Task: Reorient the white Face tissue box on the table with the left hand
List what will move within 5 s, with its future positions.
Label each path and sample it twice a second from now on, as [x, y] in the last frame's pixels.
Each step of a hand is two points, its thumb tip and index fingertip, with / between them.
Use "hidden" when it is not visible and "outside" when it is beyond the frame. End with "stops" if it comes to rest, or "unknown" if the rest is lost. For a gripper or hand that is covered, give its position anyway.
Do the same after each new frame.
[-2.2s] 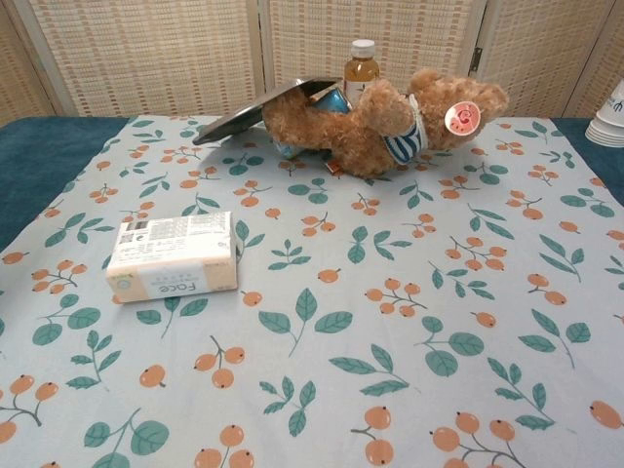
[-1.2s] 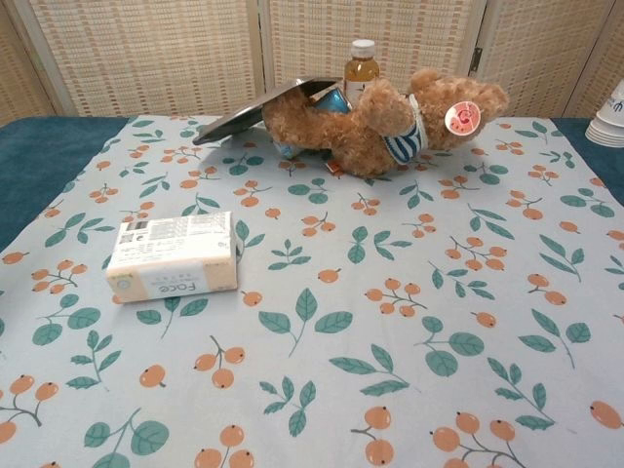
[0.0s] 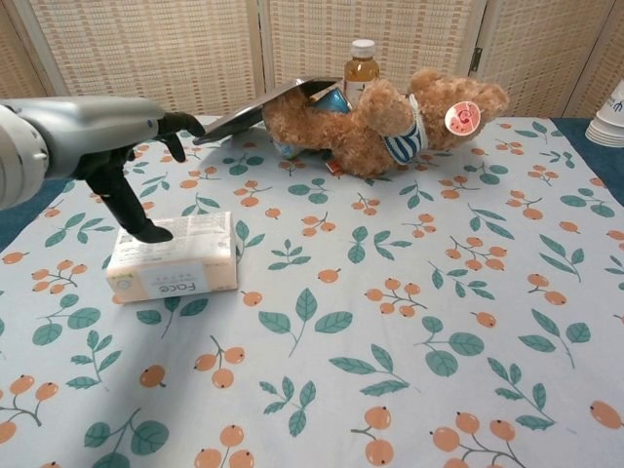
white and peach Face tissue pack: [174, 256] [174, 256] [174, 256] [174, 256] [173, 259] [204, 216] [231, 159] [212, 161] [206, 198] [199, 208] [191, 209]
left robot hand: [172, 237]/[204, 135] [183, 267]/[209, 174] [202, 276]/[225, 187] [210, 277]/[228, 195] [205, 286]/[221, 212] [235, 230]/[230, 160] [256, 159]/[226, 94] [227, 155]/[189, 99] [220, 194]/[185, 140] [213, 211]/[175, 146] [204, 214]/[162, 140]

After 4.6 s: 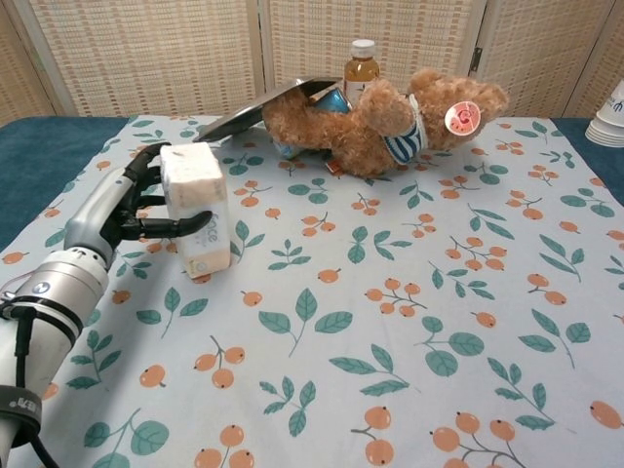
left robot hand: [211, 214]/[171, 145] [202, 214]/[159, 137] [184, 188]/[138, 101] [184, 150]/[160, 40] [174, 175]/[191, 79] [181, 187]/[217, 100] [190, 190]/[223, 107] [196, 191]/[220, 110] [181, 201]/[208, 121] [172, 206]/[196, 136] [178, 195]/[196, 137]

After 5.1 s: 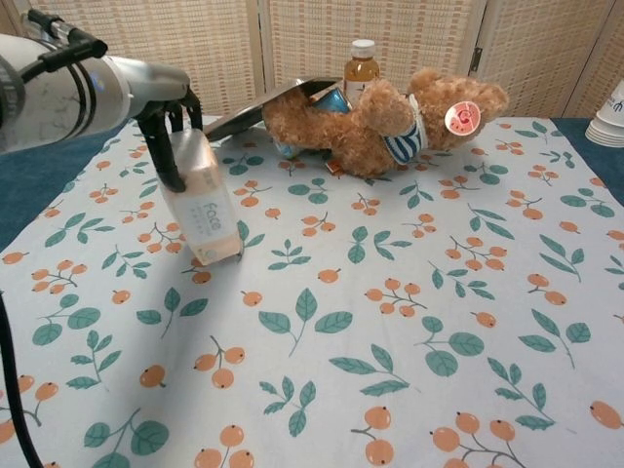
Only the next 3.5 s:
white and peach Face tissue pack: [199, 195] [248, 91] [196, 129] [212, 187] [208, 205] [207, 212] [195, 225] [195, 225]
left robot hand: [182, 189]/[199, 132] [223, 93]/[210, 28] [171, 146]/[141, 96] [184, 206]/[163, 155] [180, 223]/[161, 173] [177, 233]/[151, 170] [174, 224]/[138, 148] [115, 120]/[86, 32]

